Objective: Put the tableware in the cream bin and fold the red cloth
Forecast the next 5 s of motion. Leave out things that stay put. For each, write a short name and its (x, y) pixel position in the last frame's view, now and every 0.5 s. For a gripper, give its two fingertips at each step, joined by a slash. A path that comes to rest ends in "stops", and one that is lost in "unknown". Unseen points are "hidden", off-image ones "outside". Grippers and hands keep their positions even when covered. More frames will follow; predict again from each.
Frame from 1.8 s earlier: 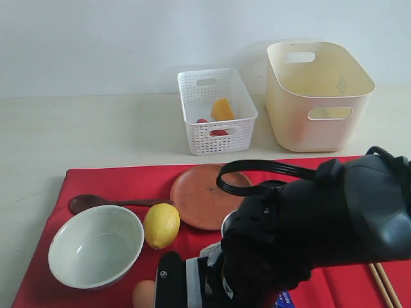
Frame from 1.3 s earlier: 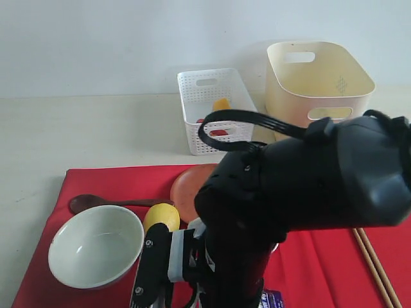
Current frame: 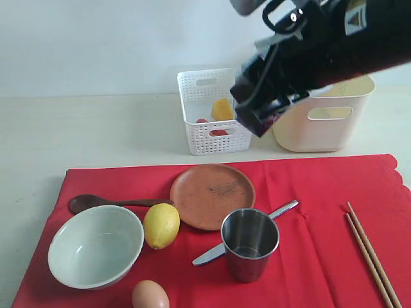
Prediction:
blue and white milk carton: (265, 116) (229, 67) (228, 87) (232, 114) (236, 113) stops
robot's right gripper: (234, 95)/(263, 67) (205, 43)/(233, 32) (212, 73)/(234, 67) (217, 108)/(236, 98) (212, 72)/(243, 57) (226, 56)/(254, 41) (206, 83)/(230, 69) (181, 196)/(193, 162) (180, 229)/(191, 178) (160, 245)/(167, 190) (154, 248)/(163, 200)

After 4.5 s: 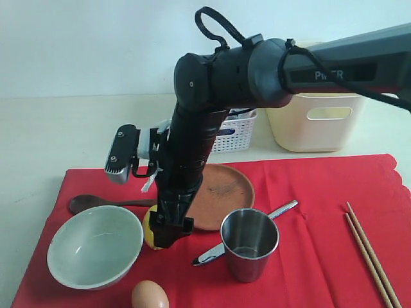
yellow lemon: (160, 227) (159, 226) (168, 222) (147, 119) (202, 55) (208, 79) (214, 102) (219, 114) stops
dark wooden spoon: (117, 203) (116, 205) (121, 180) stops
round brown plate: (213, 196) (213, 196) (222, 195) stops
robot's right gripper: (160, 245)/(167, 190) (154, 248)/(163, 200) (162, 242)/(170, 202) (142, 143)/(158, 101) (178, 55)/(211, 35) (186, 84)/(214, 74) (194, 93)/(222, 84) (194, 68)/(228, 58) (202, 66)/(239, 58) (220, 92)/(260, 87) (232, 149)/(276, 139)

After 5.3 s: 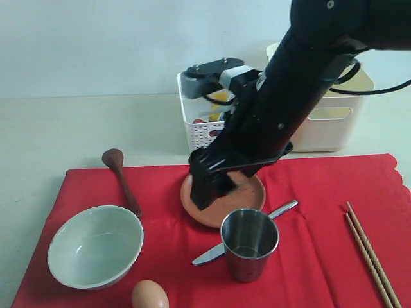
brown egg: (150, 297) (150, 297) hidden hidden hidden hidden hidden hidden (225, 71) (215, 84) (204, 102)
robot's right gripper: (196, 200)/(240, 173) (152, 295)/(192, 234) outside/(176, 278) outside/(162, 292) outside/(165, 283) outside/(162, 295) (133, 285)/(163, 249) (186, 67)/(222, 45) (210, 74)/(236, 64) (201, 87)/(222, 83) (191, 104)/(214, 99)

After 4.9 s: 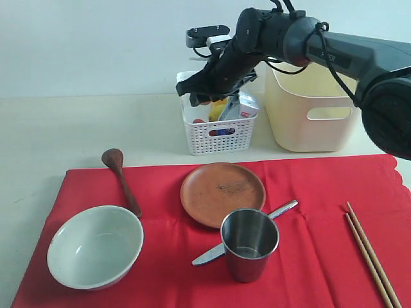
brown egg: (205, 98) (203, 117) stops
steel cup: (249, 244) (249, 244) (249, 244) (249, 244) (249, 244) (249, 244) (249, 244) (249, 244) (249, 244) (249, 234) (250, 207)
robot's right gripper: (193, 103)/(213, 99) (186, 74)/(221, 68) (209, 42)/(247, 34) (198, 33)/(237, 29) (206, 59)/(244, 53) (240, 98)/(281, 87) (272, 175)/(313, 160) (256, 207)/(293, 192) (253, 234)/(289, 220) (263, 228)/(268, 227) (261, 195)/(263, 195)

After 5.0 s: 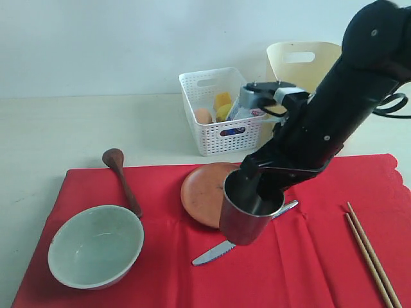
steel cup: (250, 207) (253, 160) (254, 114) (269, 65) (295, 49) (301, 73) (302, 86) (304, 94) (306, 101) stops
robot's right gripper: (261, 195)/(263, 195) (273, 136)/(275, 135) (266, 105)/(268, 104) (282, 52)/(284, 52) (313, 40)/(315, 40) (309, 73)/(311, 73) (312, 89)/(323, 88) (312, 57)/(341, 55) (291, 21)/(314, 26) (193, 37)/(217, 37) (120, 142)/(145, 127)

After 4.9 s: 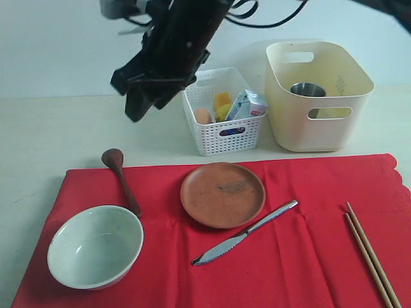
dark wooden spoon: (121, 180) (121, 180) (120, 177) (154, 143) (213, 89) (273, 34) (297, 38) (312, 58) (308, 86) (313, 89) hidden
robot's right gripper: (130, 114)/(155, 103) (104, 181)/(128, 165) (121, 192)/(129, 187) (110, 147)/(117, 144) (145, 60)/(152, 55) (255, 29)/(262, 25) (322, 25)/(329, 23) (310, 67)/(317, 65) (300, 92)/(322, 87) (317, 55)/(349, 48) (352, 42)/(390, 32)

